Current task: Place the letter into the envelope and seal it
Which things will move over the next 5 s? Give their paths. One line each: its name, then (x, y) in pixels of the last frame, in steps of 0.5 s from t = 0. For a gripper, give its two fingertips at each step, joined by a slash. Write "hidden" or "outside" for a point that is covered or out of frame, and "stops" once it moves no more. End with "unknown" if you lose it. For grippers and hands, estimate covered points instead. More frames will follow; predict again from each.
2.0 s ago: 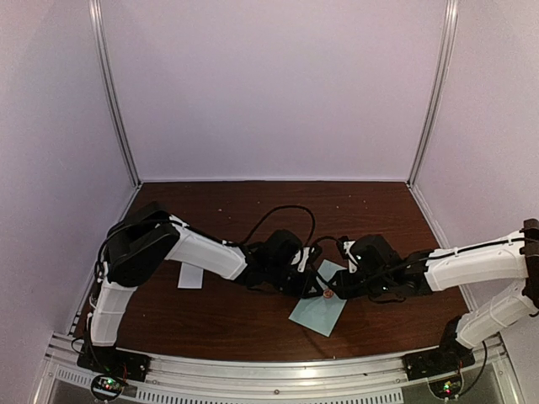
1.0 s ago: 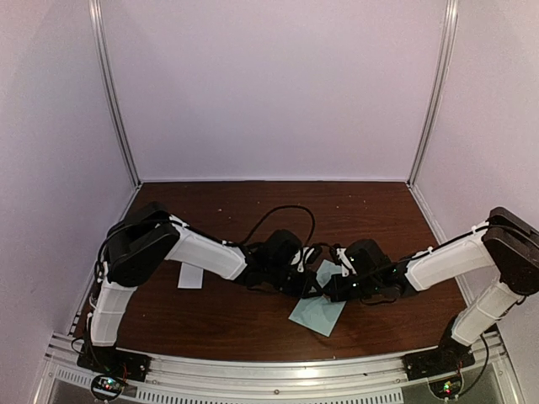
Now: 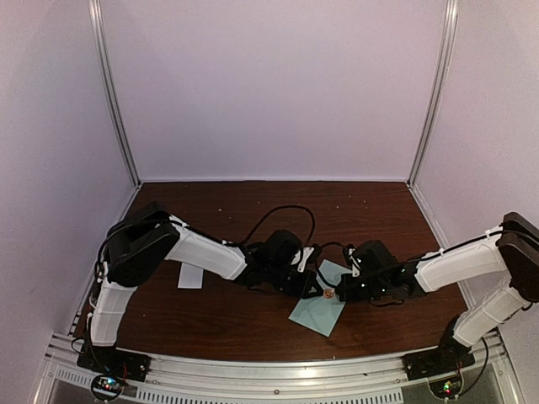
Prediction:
robot's left gripper: (321, 293)/(321, 293) (323, 283)/(323, 283) (315, 294)/(315, 294) (314, 297)/(314, 297) (314, 297)/(314, 297) (314, 297)/(314, 297) (314, 296)/(314, 296) (291, 237)/(313, 242) (202, 212)/(223, 211) (94, 219)/(119, 208) (109, 232)/(135, 231)
robot's right gripper: (336, 290)/(336, 290) (339, 285)/(339, 285) (330, 290)/(330, 290) (325, 293)/(325, 293) (324, 295)/(324, 295) (330, 294)/(330, 294) (334, 294)/(334, 294) (323, 261)/(349, 261) (351, 224)/(377, 229) (414, 201)/(438, 212) (423, 208)/(449, 217)

